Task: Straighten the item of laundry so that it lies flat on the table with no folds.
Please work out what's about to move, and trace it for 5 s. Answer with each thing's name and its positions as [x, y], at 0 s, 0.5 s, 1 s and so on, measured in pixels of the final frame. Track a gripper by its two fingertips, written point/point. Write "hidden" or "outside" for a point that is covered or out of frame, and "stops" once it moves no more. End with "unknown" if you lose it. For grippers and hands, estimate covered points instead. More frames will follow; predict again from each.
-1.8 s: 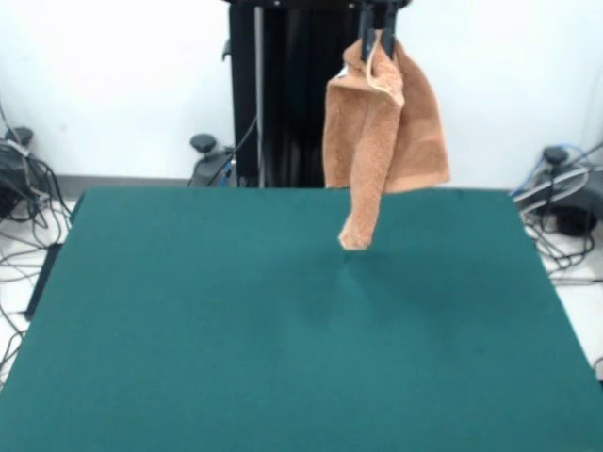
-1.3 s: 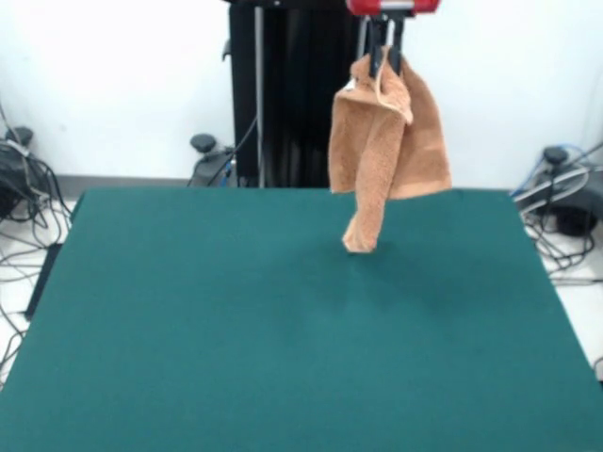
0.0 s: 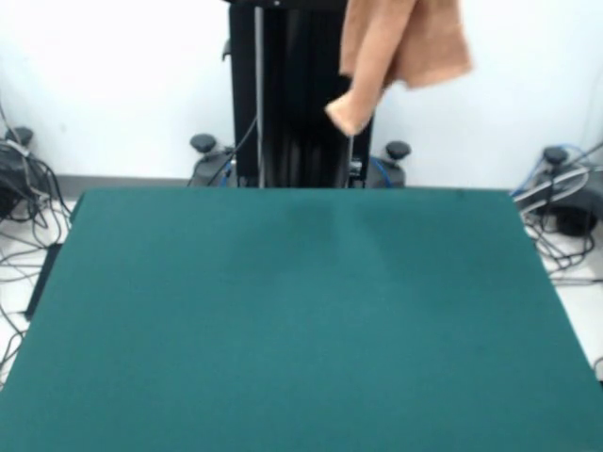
orange towel: [399, 26] [397, 59] [376, 134] [377, 152] [385, 176] [391, 198] [395, 214] [395, 234] [394, 271] [393, 302] [394, 310]
gripper: outside outside [380, 47]/[379, 47] [387, 74]/[386, 74] [398, 109]/[397, 109] [408, 134]/[407, 134] [413, 144]/[412, 144] [409, 155]/[408, 156] [411, 190]/[410, 190] [407, 226]/[406, 226] [404, 238]/[403, 238]

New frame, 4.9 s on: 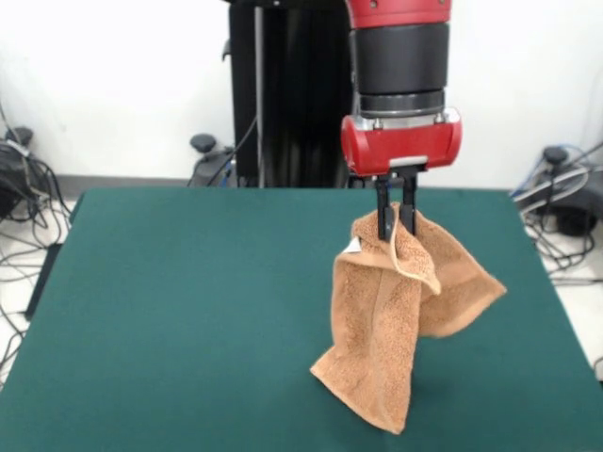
orange towel: [394, 310] [396, 311] [397, 307] [390, 290] [378, 271] [371, 266] [356, 262] [347, 257] [359, 250] [372, 242] [372, 241]
gripper: [405, 236]/[404, 236] [402, 239]/[401, 239] [402, 236]/[401, 236] [389, 212]/[388, 212] [375, 194]/[374, 194] [371, 191]/[371, 191] [351, 189]/[350, 189] [348, 180]/[347, 180] [376, 169]/[376, 169] [404, 159]/[403, 160] [397, 161]/[397, 161]

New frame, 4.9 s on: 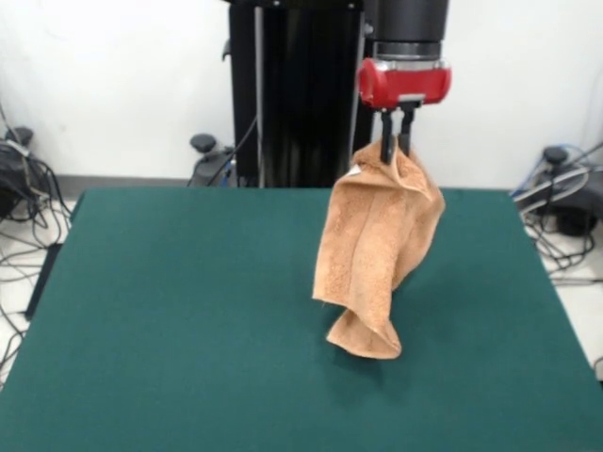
orange towel: [375, 241] [359, 240] [294, 249] [298, 249] [298, 249] [298, 249] [294, 258] [287, 263] stops
gripper: [399, 160]/[398, 160] [368, 165]/[367, 165] [292, 164]/[291, 164] [300, 164]/[299, 164] [298, 164]/[298, 164] [298, 164]/[297, 164] [310, 163]/[286, 164] [312, 162]/[280, 163] [314, 157]/[282, 158] [341, 155]/[310, 156] [333, 161]/[300, 162]

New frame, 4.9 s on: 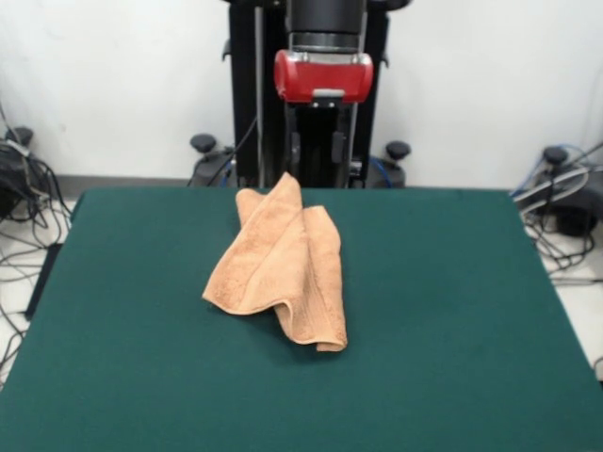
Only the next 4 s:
gripper: [336, 160]/[303, 161] [328, 173]/[295, 174] [324, 194]/[291, 196] [312, 219]/[279, 221] [317, 222]/[284, 224] [300, 238]/[265, 240] [250, 264]/[214, 266] [268, 273]/[235, 278] [303, 282]/[272, 292]

